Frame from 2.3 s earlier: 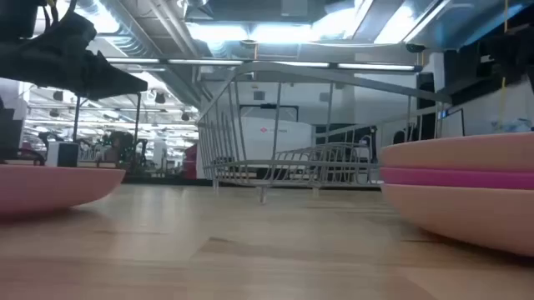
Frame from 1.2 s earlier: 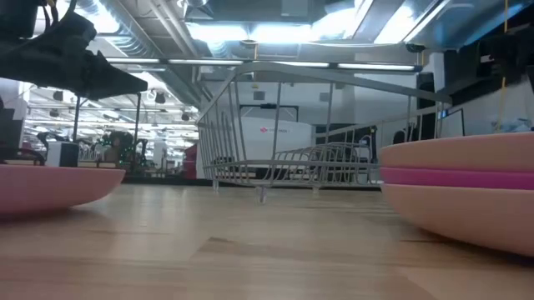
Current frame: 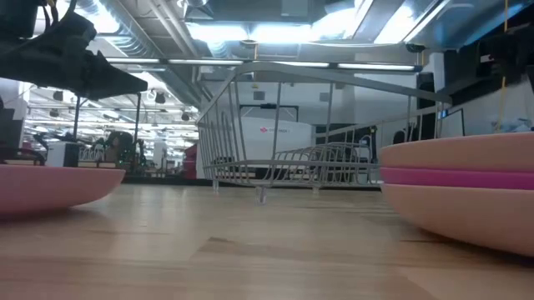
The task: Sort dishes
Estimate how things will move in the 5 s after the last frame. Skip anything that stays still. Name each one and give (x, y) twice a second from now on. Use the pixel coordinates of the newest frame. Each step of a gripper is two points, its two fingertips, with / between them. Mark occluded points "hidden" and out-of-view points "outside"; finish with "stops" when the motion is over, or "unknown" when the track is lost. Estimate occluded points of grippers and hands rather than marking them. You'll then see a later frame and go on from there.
robot's left gripper: (146, 88)/(146, 87) (146, 90)/(147, 84) (138, 5)/outside (141, 10)/outside (87, 92)/(76, 80) (88, 146)/(80, 145) (78, 150)/(70, 152) (45, 167)/(36, 170) (44, 181)/(37, 184) (40, 180)/(39, 180) (54, 163)/(54, 163)
robot's right gripper: (518, 39)/(488, 47) (517, 39)/(488, 47) (517, 40)/(487, 47) (517, 40)/(487, 47) (517, 40)/(487, 47) (517, 40)/(487, 47) (517, 40)/(487, 46) (518, 39)/(488, 46) (518, 39)/(488, 46) (523, 23)/(491, 34) outside

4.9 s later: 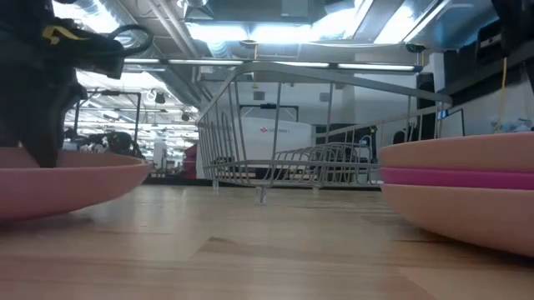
orange plate: (38, 177) (39, 175) (40, 175) (42, 175) (46, 176) (51, 176) (58, 177) (65, 172) (71, 150) (71, 98) (73, 83)
pink plate: (38, 188) (40, 187) (41, 187) (43, 187) (47, 189) (52, 190) (59, 190) (66, 187) (72, 168) (72, 115) (74, 100)
robot's left gripper: (53, 163)/(52, 164) (55, 162)/(54, 162) (55, 162)/(54, 162) (58, 162)/(58, 162) (59, 162)/(58, 162) (68, 162)/(68, 162) (80, 160)/(80, 161) (85, 158)/(85, 158) (94, 153)/(94, 153) (83, 147)/(82, 146) (85, 145)/(85, 144)
robot's right gripper: outside outside outside outside outside outside outside/(307, 7) (277, 36)/(248, 32) (282, 110)/(247, 96) (236, 85)/(211, 70) (225, 78)/(200, 55)

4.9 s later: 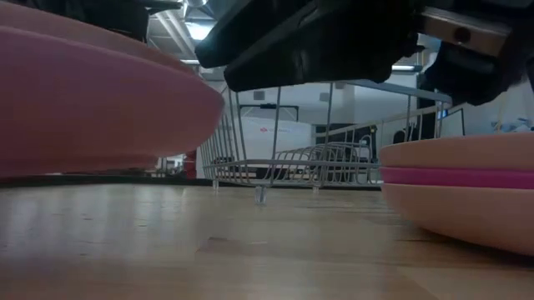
orange plate: (73, 85) (73, 73) (77, 76) (77, 65) (77, 64) (77, 72) (88, 50) (96, 33) (102, 40) (106, 43) (109, 42)
pink plate: (74, 103) (73, 88) (77, 92) (78, 82) (77, 82) (78, 88) (88, 71) (98, 57) (91, 162) (85, 205) (81, 206)
robot's left gripper: (83, 146)/(83, 146) (84, 145)/(84, 145) (85, 144)/(85, 144) (85, 144)/(85, 144) (85, 144)/(85, 143) (85, 144)/(85, 144) (96, 134)/(96, 134) (103, 124)/(103, 123) (105, 126)/(103, 121) (132, 133)/(136, 118) (86, 117)/(89, 101)
robot's right gripper: (225, 76)/(201, 55) (211, 62)/(188, 34) (220, 33)/(188, 4) (210, 102)/(183, 70) (249, 99)/(217, 63) (215, 58)/(189, 22) (218, 54)/(187, 15) (215, 51)/(191, 27) (206, 52)/(201, 48) (202, 57)/(198, 54) (199, 66)/(196, 63)

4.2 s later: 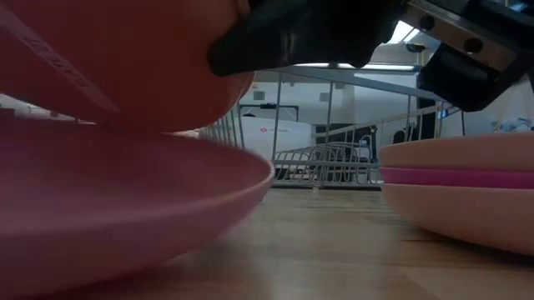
orange plate: (104, 43) (107, 42) (110, 41) (113, 40) (129, 43) (129, 23) hidden hidden (326, 13) (338, 75) (343, 78)
pink plate: (88, 204) (83, 206) (79, 207) (75, 208) stops
robot's left gripper: (115, 131)/(113, 122) (108, 128)/(112, 109) (85, 108)/(86, 106) (88, 117)/(89, 117) (99, 129)/(99, 129) (93, 80)/(93, 80) outside outside outside (301, 30)/(301, 30) (317, 23)/(317, 23)
robot's right gripper: (205, 53)/(200, 50) (199, 64)/(196, 61) (204, 70)/(197, 63) (213, 70)/(182, 39) (276, 43)/outside (281, 3)/outside outside outside outside outside outside

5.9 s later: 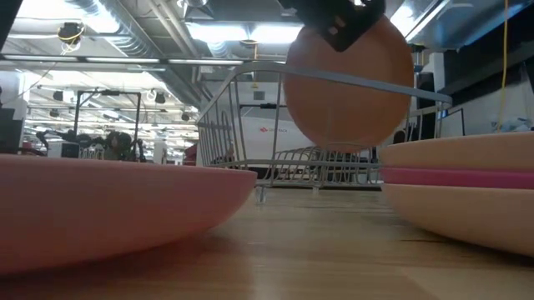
orange plate: (349, 80) (361, 76) (353, 75) (357, 72) (359, 71) (352, 84) (322, 93) (327, 105) (342, 119) (351, 127) (351, 127)
robot's left gripper: (328, 18)/(331, 20) (342, 16)/(346, 18) (326, 12)/(329, 14) (327, 11)/(330, 13) (327, 11)/(331, 12) (323, 25)/(327, 27) (319, 18)/(337, 29) (351, 47)/(370, 52) (361, 35)/(381, 40) outside outside

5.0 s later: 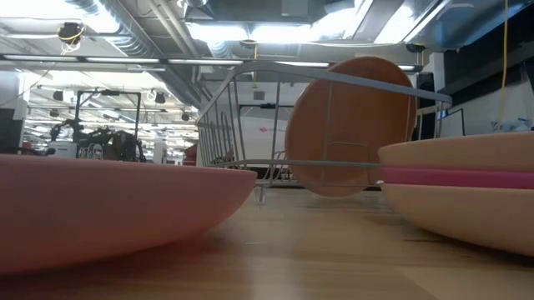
pink plate: (75, 208) (75, 208) (75, 208) (75, 208) (75, 208) (75, 208) (75, 208) (75, 208) (72, 178) (87, 92) (117, 29)
robot's left gripper: outside outside (58, 72)/(54, 72) (40, 140)/(30, 151) (58, 135)/(48, 141) (55, 113)/(50, 109) (82, 129)/(87, 104) (43, 180)/(46, 160) (7, 217)/(8, 203) (36, 173)/(36, 173) (136, 58)/(136, 58)
robot's right gripper: outside outside outside/(413, 0) outside/(413, 1) outside/(413, 1) outside outside outside outside outside outside

